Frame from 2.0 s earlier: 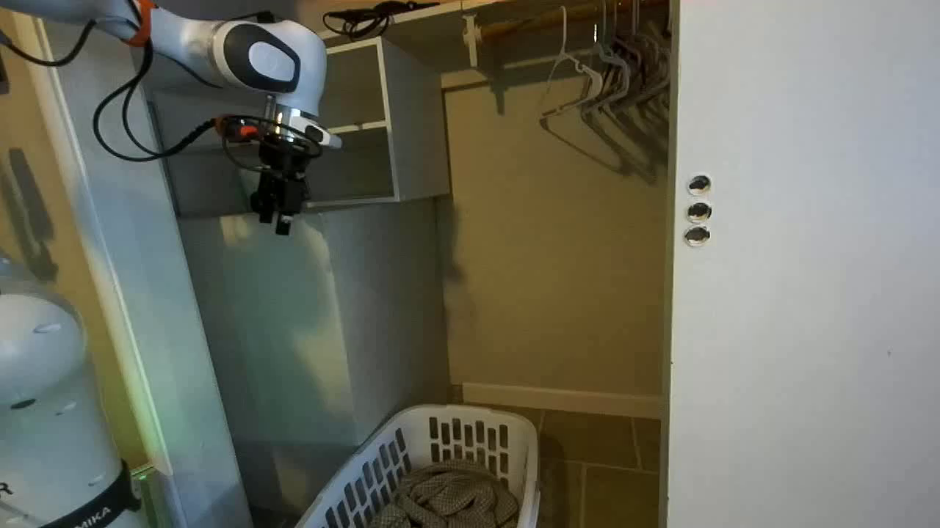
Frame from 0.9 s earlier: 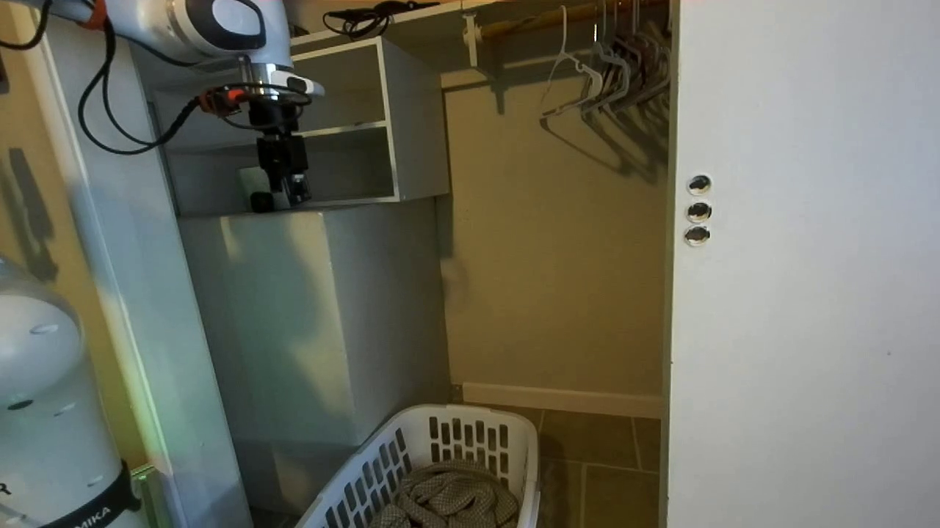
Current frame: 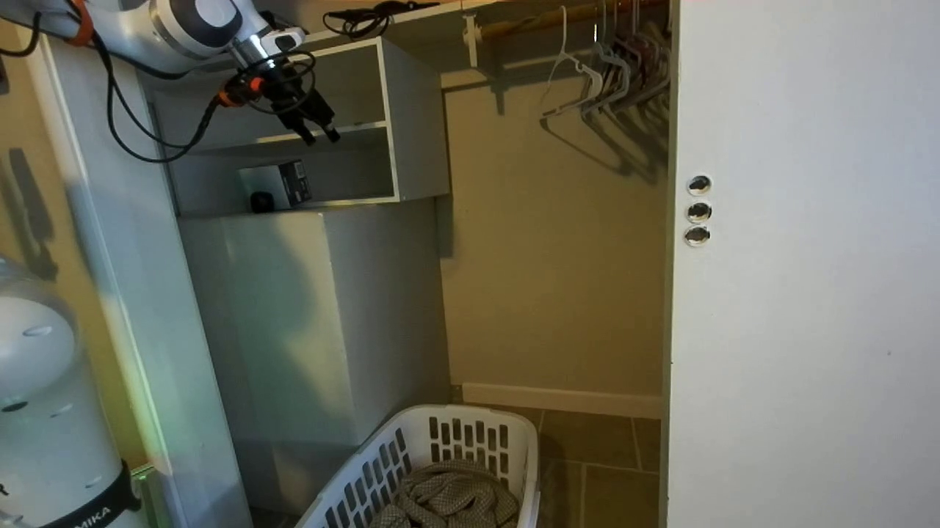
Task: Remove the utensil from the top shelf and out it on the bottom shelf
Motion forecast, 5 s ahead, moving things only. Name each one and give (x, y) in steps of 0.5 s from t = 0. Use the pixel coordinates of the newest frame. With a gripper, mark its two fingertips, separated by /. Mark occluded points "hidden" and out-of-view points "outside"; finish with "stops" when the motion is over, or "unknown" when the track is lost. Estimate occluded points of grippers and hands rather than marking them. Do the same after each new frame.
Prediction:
black robot gripper: (311, 144)/(336, 141) (313, 129)/(340, 124) (309, 107)/(341, 104) (308, 103)/(342, 101) (318, 108)/(352, 105) (327, 110)/(361, 108) (336, 115)/(369, 113) (347, 119)/(372, 118) (358, 122)/(372, 120) stops

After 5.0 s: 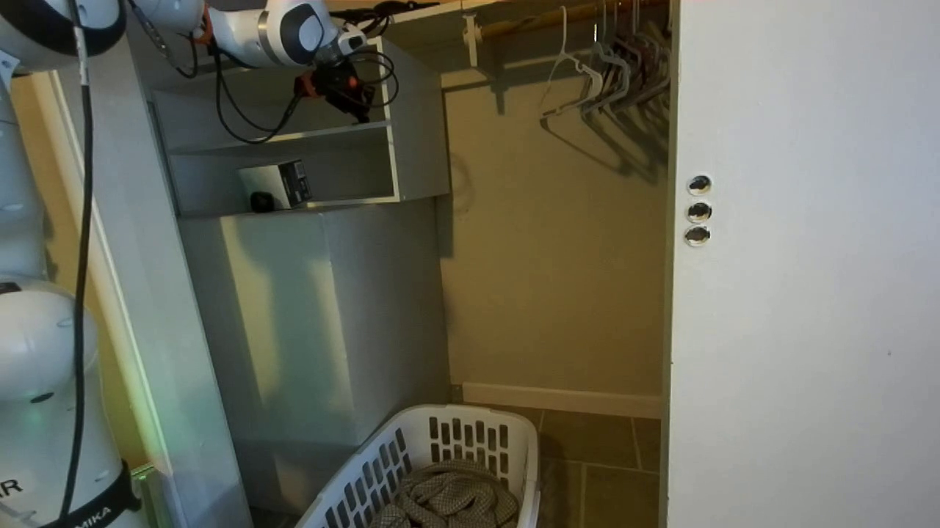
small dark utensil: (369, 123) (365, 117) (350, 114) (336, 121) (322, 127) (323, 142) (336, 156) (346, 170) (353, 178) (357, 181) (361, 184)
black robot gripper: (363, 123)/(369, 120) (359, 117)/(365, 116) (342, 114)/(348, 113) (328, 120)/(334, 119) (314, 126)/(320, 125) (314, 141)/(320, 140) (328, 157)/(334, 156) (340, 171)/(346, 170) (347, 179)/(353, 177) (351, 182)/(357, 180) (355, 184)/(361, 183)

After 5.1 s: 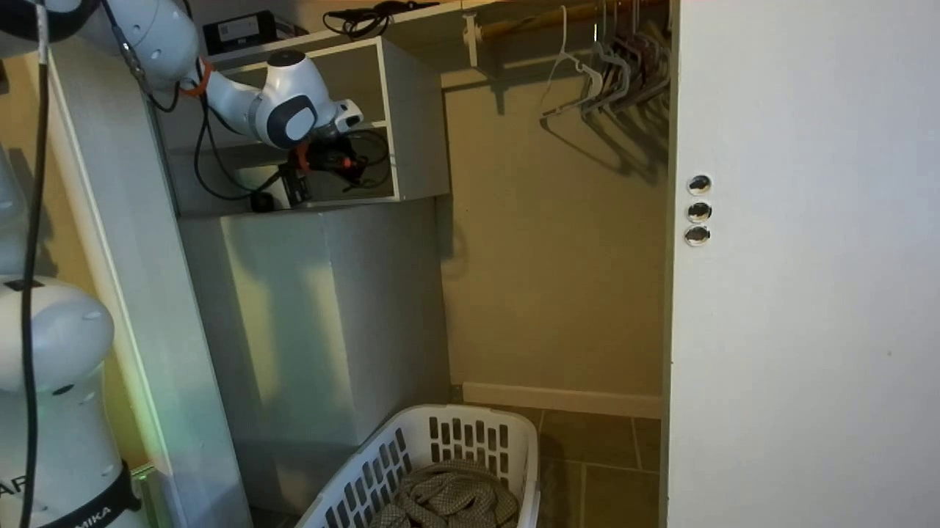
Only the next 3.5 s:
black robot gripper: (355, 185)/(361, 183) (360, 190)/(365, 189) (365, 192)/(370, 190) (369, 192)/(375, 191) (368, 194)/(377, 191) (360, 190)/(379, 190) (346, 183)/(379, 186) (329, 174)/(364, 175)

